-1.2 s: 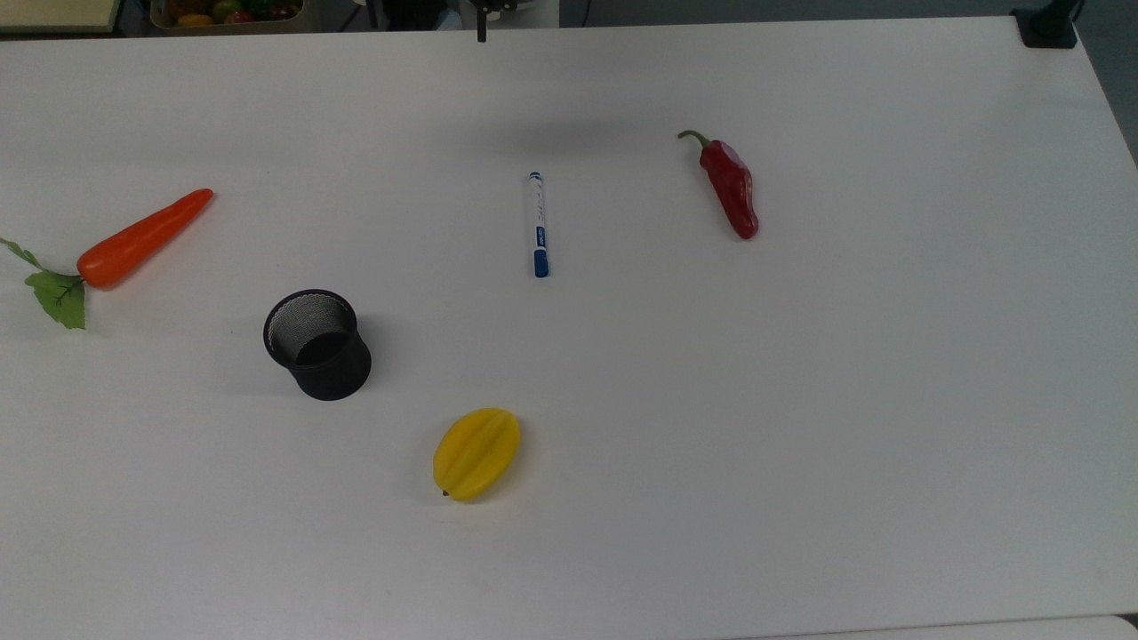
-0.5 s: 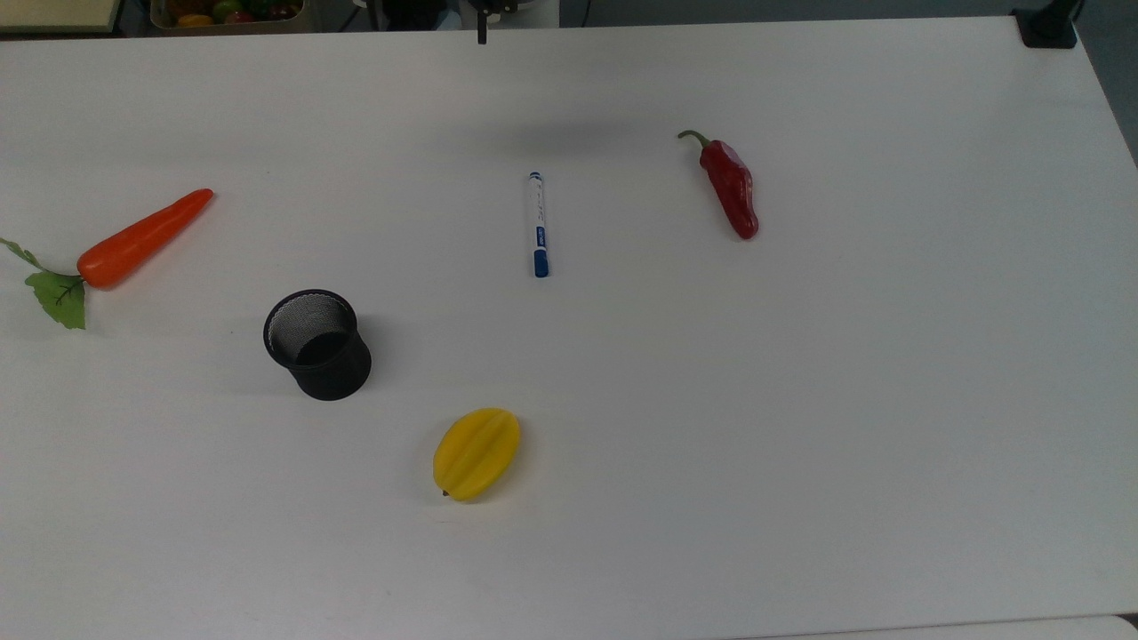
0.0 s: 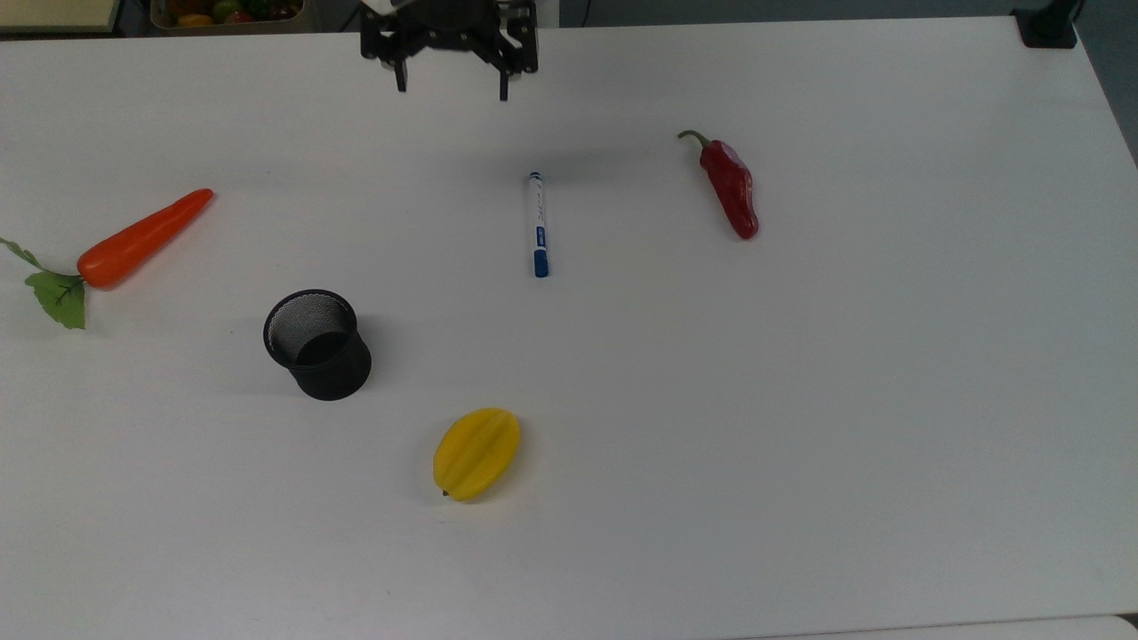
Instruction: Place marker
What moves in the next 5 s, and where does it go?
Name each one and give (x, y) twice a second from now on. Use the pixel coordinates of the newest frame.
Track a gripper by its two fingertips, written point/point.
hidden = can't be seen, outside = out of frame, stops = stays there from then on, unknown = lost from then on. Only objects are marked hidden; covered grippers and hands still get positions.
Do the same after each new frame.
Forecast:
blue and white marker: (539, 224) (539, 224) (539, 224) (532, 224) (535, 225) (523, 209) (439, 208) (328, 261) (284, 321) (291, 343) (307, 351)
gripper: (409, 89)/(500, 96) (462, 181)/(542, 183) (474, 230)/(547, 232) (510, 256)/(545, 257) (530, 258)/(543, 258) (517, 238)/(531, 238) (425, 230)/(442, 234) (289, 277)/(306, 283) (249, 349)/(266, 354) (257, 371)/(273, 376) (239, 362)/(294, 379)

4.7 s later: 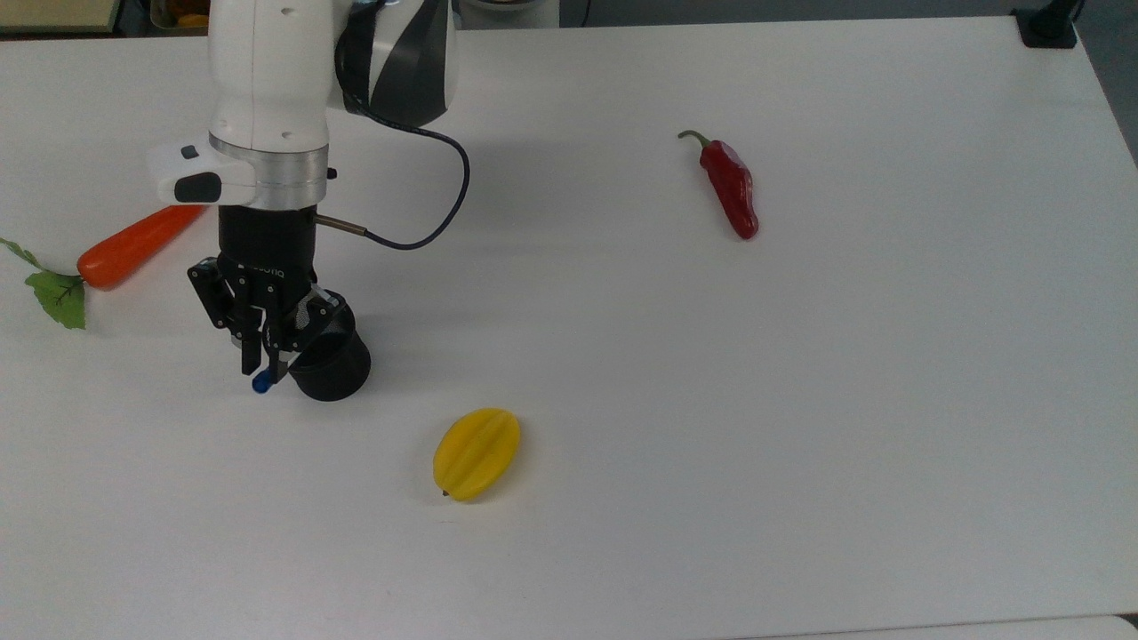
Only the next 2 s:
gripper: (254, 371)/(277, 377) (231, 352)/(312, 375) (306, 287)/(398, 309) (394, 163)/(485, 178) (417, 75)/(510, 81)

